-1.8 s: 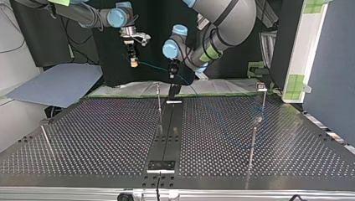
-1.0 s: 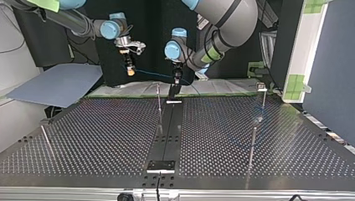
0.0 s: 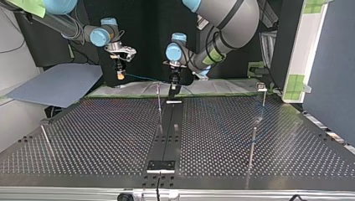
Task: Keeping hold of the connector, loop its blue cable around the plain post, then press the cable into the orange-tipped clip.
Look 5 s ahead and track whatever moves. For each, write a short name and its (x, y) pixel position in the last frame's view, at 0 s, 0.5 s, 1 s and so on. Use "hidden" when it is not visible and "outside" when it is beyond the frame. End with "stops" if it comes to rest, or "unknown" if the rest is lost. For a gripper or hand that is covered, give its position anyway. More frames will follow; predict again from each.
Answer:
blue cable with connector: (211, 110) (211, 111) (210, 115) (209, 117) (207, 119) stops
robot's left gripper: (174, 89) (171, 94) (169, 103) (170, 108) (171, 108) (170, 105) (175, 97) (170, 93) (169, 85) (164, 81) (163, 81)
robot's right gripper: (122, 76) (121, 79) (120, 87) (118, 94) stops

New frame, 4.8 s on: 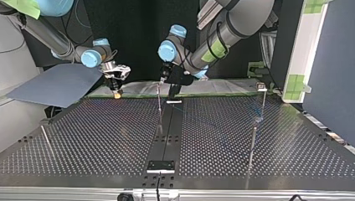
robot's left gripper: (163, 81) (163, 80) (171, 77) (169, 76) (167, 74) (168, 73) (168, 74) (168, 73) (171, 71) (170, 71) (172, 73)
robot's right gripper: (119, 94) (119, 94) (124, 87) (125, 83) (128, 79) (132, 75) (135, 65) (130, 67) (131, 66) (136, 67) (140, 67)

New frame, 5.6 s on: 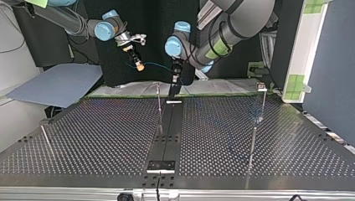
robot's left gripper: (176, 79) (178, 82) (179, 80) (177, 82) (177, 84) (175, 83) (172, 82) (172, 82) (172, 79) (169, 80) (165, 87)
robot's right gripper: (141, 67) (141, 67) (141, 67) (141, 67) (140, 67) (137, 71) (134, 74) stops

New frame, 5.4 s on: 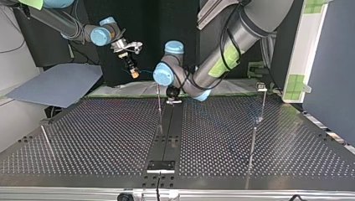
blue cable with connector: (211, 114) (211, 114) (212, 112) (213, 111) (213, 110) (213, 110) (214, 110) (214, 109) (215, 108) stops
robot's left gripper: (173, 100) (162, 103) (168, 102) (173, 95) (173, 90) (177, 94) (177, 85) (176, 89) (176, 83) (177, 82) (182, 73)

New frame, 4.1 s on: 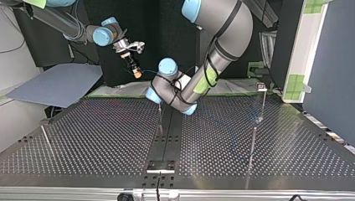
blue cable with connector: (215, 108) (216, 107) (217, 106) (217, 106) (218, 106) (217, 106) (220, 105) (223, 103) stops
robot's left gripper: (176, 83) (178, 80) (183, 72) (183, 73) (183, 71) (181, 70) (178, 72) (175, 83) (173, 86) (172, 89) (175, 86)
robot's right gripper: (139, 74) (139, 74) (139, 74) (139, 74) (140, 74) (140, 74) (140, 74) (138, 74) (133, 76) (129, 77) (129, 77)

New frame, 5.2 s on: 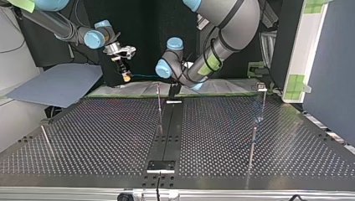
blue cable with connector: (225, 102) (224, 103) (224, 104) (223, 105) (223, 106) (222, 107) (221, 108) (220, 109) (218, 110) (217, 111) (215, 112)
robot's left gripper: (176, 84) (175, 86) (173, 89) (172, 92) (172, 93) (170, 97) (170, 96) (170, 98) (172, 103) stops
robot's right gripper: (128, 78) (126, 80) (124, 80) (124, 81) (125, 80) (123, 83) (121, 84) (120, 86) (118, 89) (116, 93) (114, 95)

